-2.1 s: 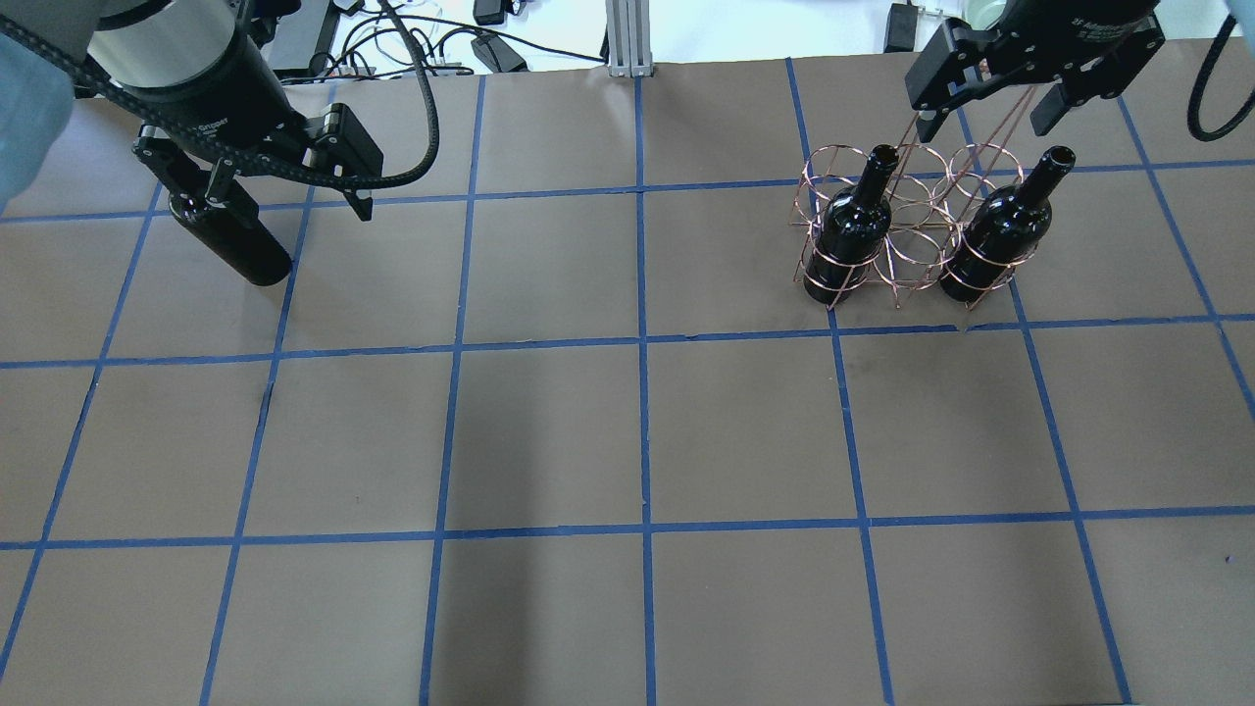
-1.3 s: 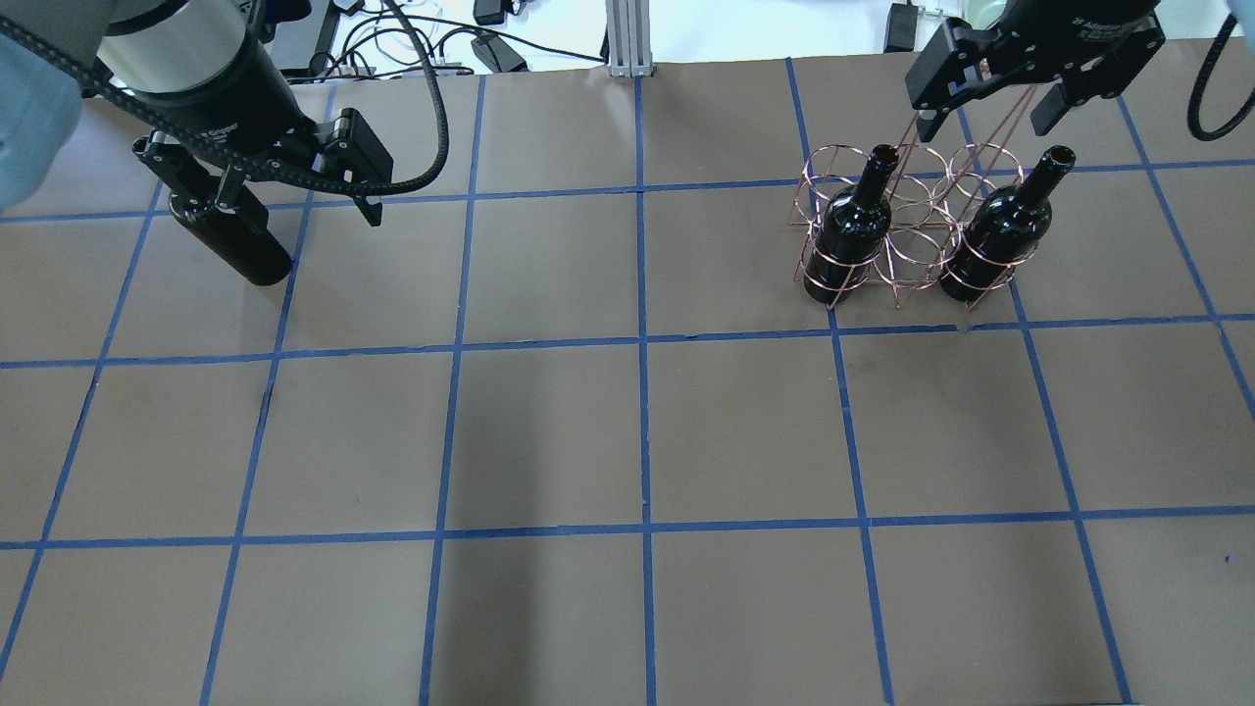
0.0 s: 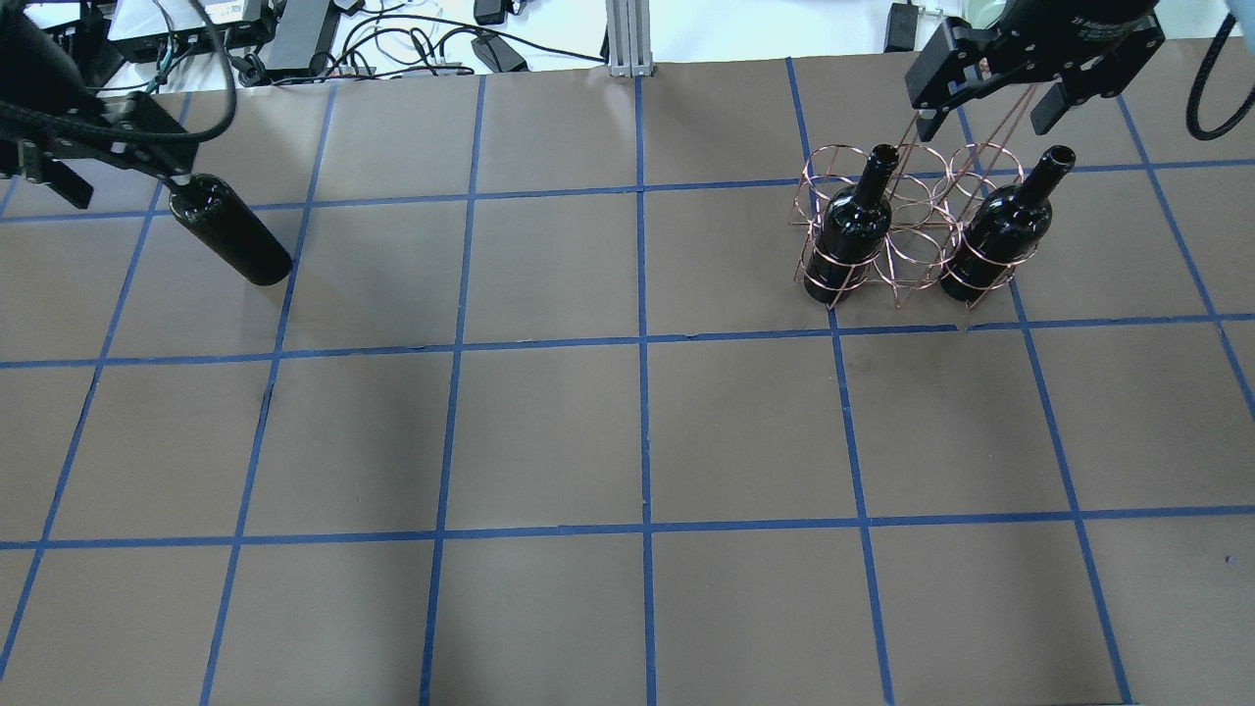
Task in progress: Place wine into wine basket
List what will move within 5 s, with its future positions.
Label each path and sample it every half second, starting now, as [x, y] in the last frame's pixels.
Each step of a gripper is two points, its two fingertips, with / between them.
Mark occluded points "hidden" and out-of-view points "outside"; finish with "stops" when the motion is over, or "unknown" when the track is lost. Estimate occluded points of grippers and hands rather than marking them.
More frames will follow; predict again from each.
dark wine bottle: [226, 224] [226, 224] [226, 224] [226, 224] [226, 224] [226, 224] [226, 224] [226, 224] [227, 225] [284, 216] [371, 202]
robot's left gripper: [94, 199]/[195, 196] [54, 156]/[143, 156] [108, 149]/[184, 151] [127, 158]/[199, 158] [135, 161]/[198, 163] [147, 179]/[187, 180] [147, 167]/[185, 169] [151, 165]/[182, 166] [160, 179]/[185, 179] [190, 150]/[217, 148] [315, 148]/[344, 142]

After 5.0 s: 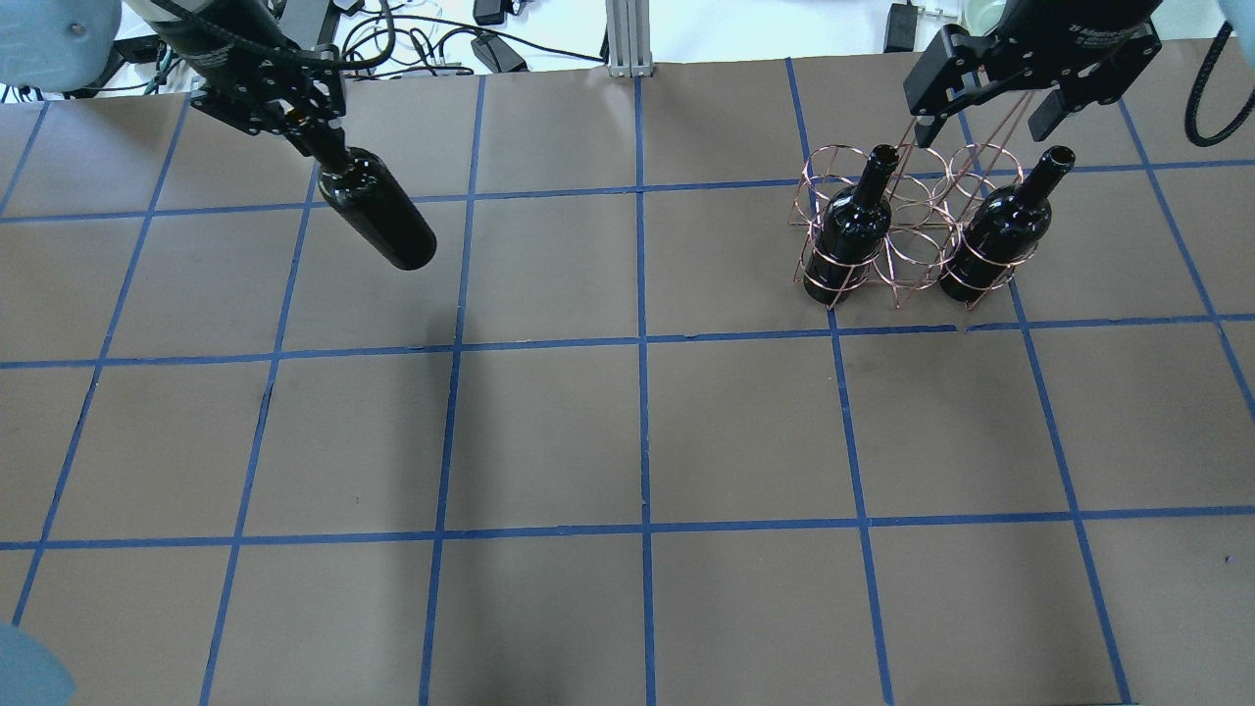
dark wine bottle: [373, 202] [451, 234] [544, 296] [563, 326] [575, 348] [582, 358] [584, 362] [588, 367] [593, 373] stops
robot's left gripper: [317, 149]/[346, 142] [426, 196]/[456, 187] [498, 245]/[529, 236] [525, 285]/[556, 277] [542, 306]/[573, 298] [547, 311]/[577, 304] [550, 317]/[580, 309] [530, 318]/[596, 301] [476, 237]/[566, 212] [338, 175]/[433, 157] [233, 181]/[337, 171]
robot's right gripper: [925, 138]/[1032, 132] [926, 138]/[1032, 132] [926, 139]/[1033, 132] [926, 139]/[1033, 132] [927, 139]/[1034, 132] [927, 138]/[1034, 131] [926, 139]/[1033, 132] [926, 139]/[1033, 132] [927, 139]/[1033, 133] [932, 137]/[1040, 129] [824, 145]/[930, 144]

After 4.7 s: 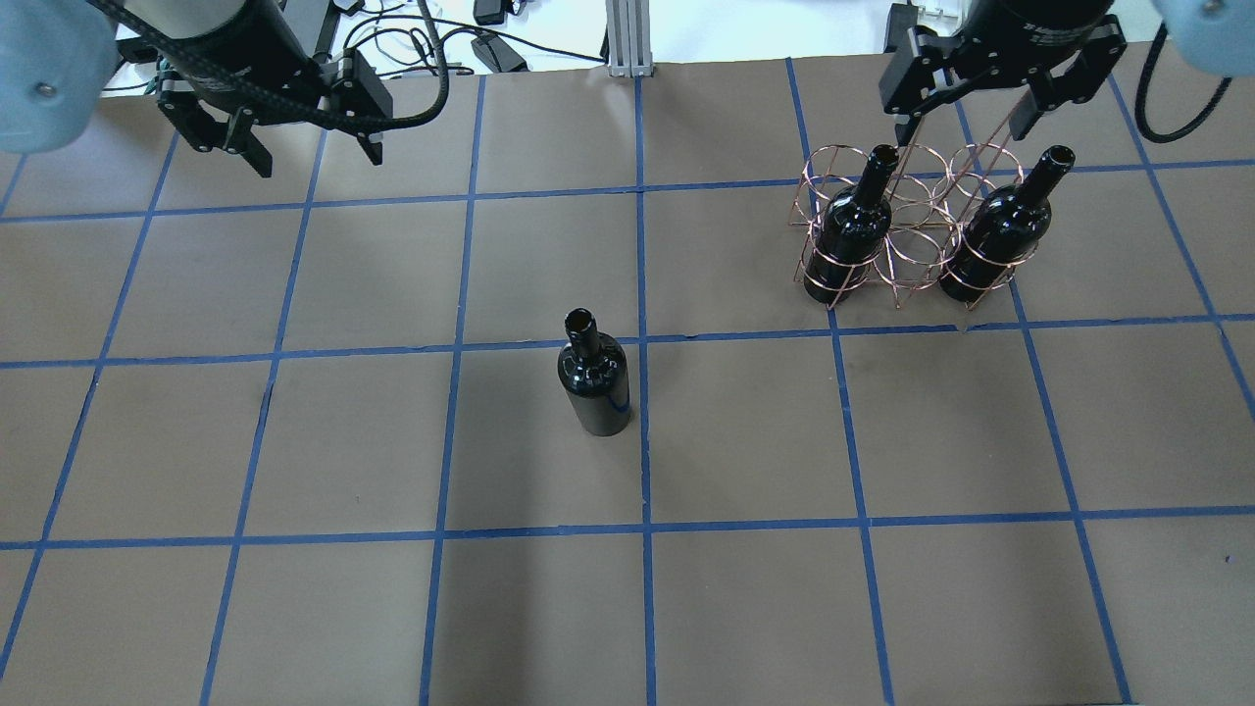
dark wine bottle: [594, 377] [594, 377] [594, 377] [594, 377] [594, 377] [594, 377] [603, 373] [672, 354] [741, 334] [891, 285] [973, 200]
robot's left gripper: [281, 169]/[381, 156] [213, 184]/[319, 174] [190, 183]/[297, 174] [180, 194]/[288, 189] [160, 213]/[270, 205] [148, 214]/[257, 204] [144, 218]/[254, 209] [146, 219]/[256, 210] [153, 222]/[264, 212] [195, 217]/[304, 209] [237, 223]/[347, 215]
robot's right gripper: [908, 137]/[1015, 132] [732, 160]/[838, 167] [576, 234]/[679, 251] [528, 297]/[620, 313] [534, 330]/[620, 342] [549, 332]/[618, 342] [571, 335]/[602, 339] [587, 310]/[618, 315] [741, 278]/[775, 276] [948, 231]/[985, 225] [1014, 117]/[1053, 111]

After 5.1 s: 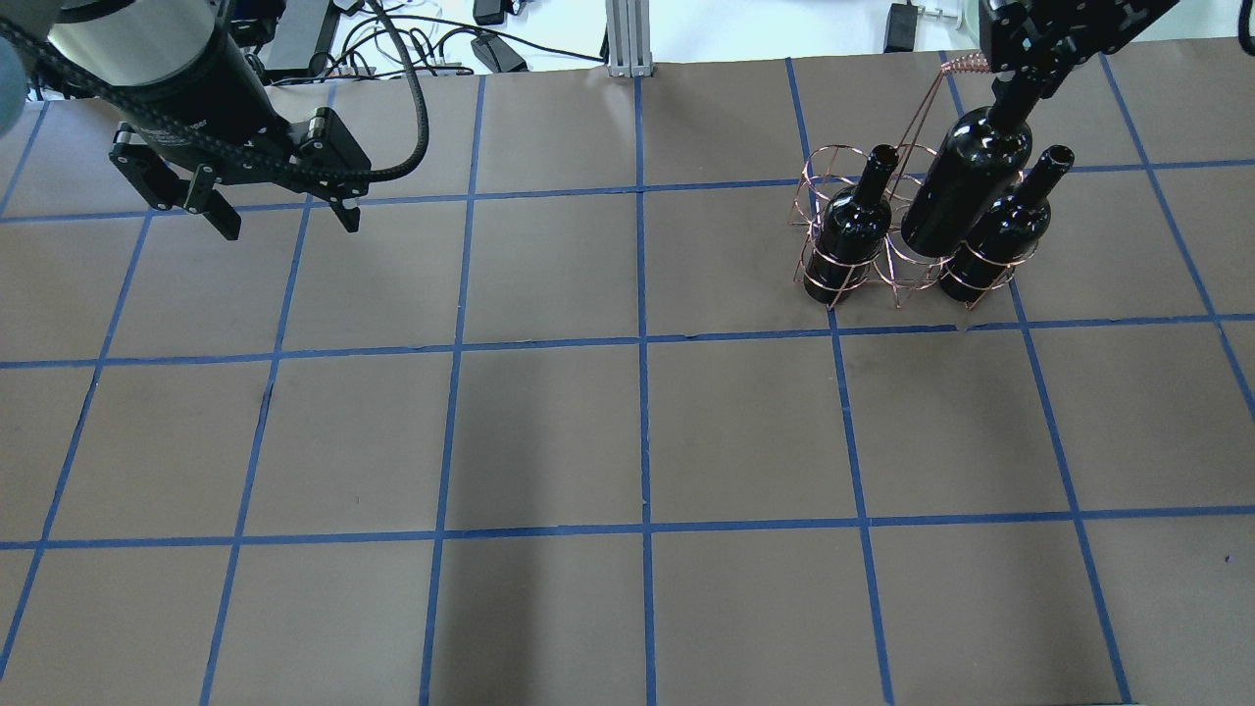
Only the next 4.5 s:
dark wine bottle: [971, 171] [958, 174] [954, 181] [946, 192] [931, 215] [927, 223] stops
robot's left gripper: [241, 229]/[351, 221] [260, 234]/[366, 225] [266, 233]/[371, 223] [263, 233]/[367, 223] [261, 233]/[365, 222] [262, 233]/[366, 222] [245, 231]/[350, 219] [207, 236]/[318, 227] [187, 221]/[300, 211] [178, 215]/[293, 205]
robot's right gripper: [1006, 98]/[1043, 92] [989, 98]/[1024, 92] [985, 108]/[1019, 102] [975, 123]/[1007, 117] [955, 153]/[984, 146] [950, 159]/[980, 152] [946, 133]/[1032, 114] [955, 144]/[1064, 135] [917, 202]/[1029, 197] [913, 193]/[1025, 188]

